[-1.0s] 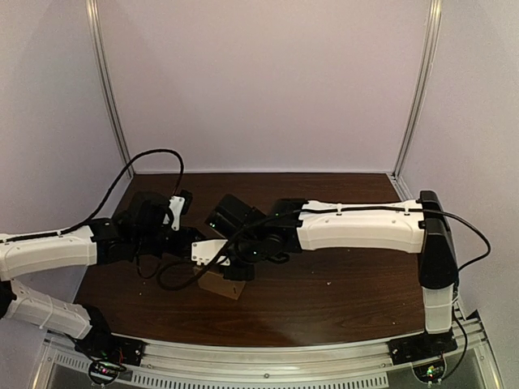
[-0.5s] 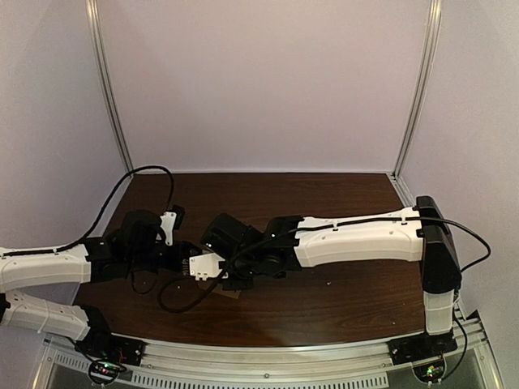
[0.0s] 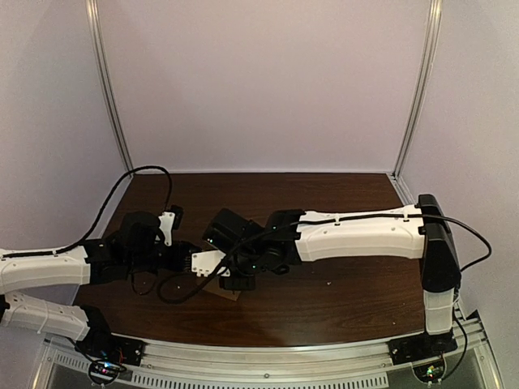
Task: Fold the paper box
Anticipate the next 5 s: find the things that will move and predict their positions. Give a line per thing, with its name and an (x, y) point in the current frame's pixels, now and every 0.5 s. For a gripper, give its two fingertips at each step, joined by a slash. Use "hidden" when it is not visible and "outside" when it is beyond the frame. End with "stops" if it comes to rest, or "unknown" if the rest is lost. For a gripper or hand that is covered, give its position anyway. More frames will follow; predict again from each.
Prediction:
right gripper: (221, 278)/(240, 280) (224, 269)/(234, 271) (226, 266)/(230, 268) (226, 272)/(230, 275) (225, 272)/(229, 274) (225, 271)/(229, 274) (226, 270)/(230, 272) (227, 270)/(231, 273) (230, 274)/(234, 276) (228, 269)/(232, 271) (228, 270)/(232, 272)

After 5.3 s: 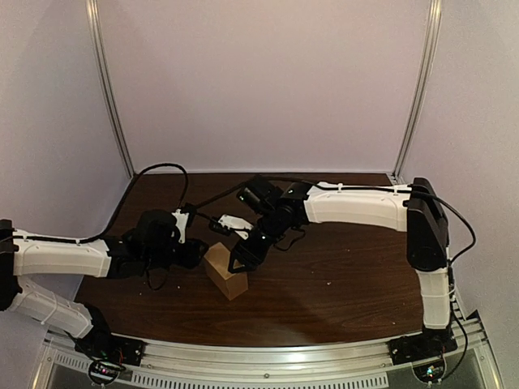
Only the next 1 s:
left gripper: (208, 246)/(204, 253) (213, 233)/(209, 241) (197, 183)/(193, 192)
right gripper: (229, 271)/(233, 273) (238, 259)/(242, 262) (313, 157)/(316, 161)

